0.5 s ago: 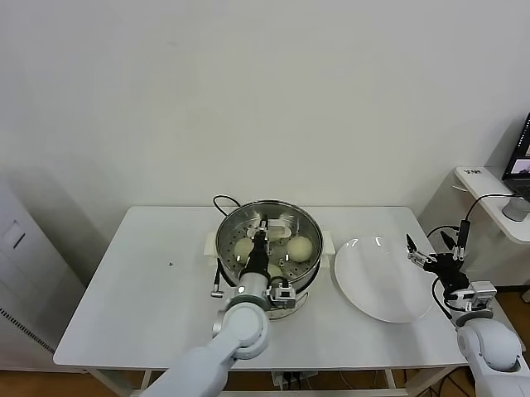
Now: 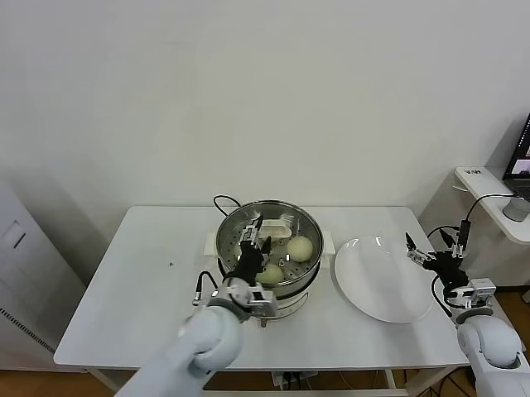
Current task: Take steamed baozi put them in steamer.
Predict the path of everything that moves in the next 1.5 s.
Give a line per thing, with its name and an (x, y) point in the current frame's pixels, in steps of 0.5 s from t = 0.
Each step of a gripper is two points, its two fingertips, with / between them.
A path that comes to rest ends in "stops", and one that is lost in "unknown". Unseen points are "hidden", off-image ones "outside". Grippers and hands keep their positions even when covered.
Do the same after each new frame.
robot's left gripper: (261, 216)/(269, 236) (198, 191)/(231, 208) (131, 220)/(165, 222) (127, 241)/(159, 240)
robot's right gripper: (441, 231)/(408, 233) (432, 233)/(400, 234) (430, 237)/(398, 237) (422, 244)/(392, 244)

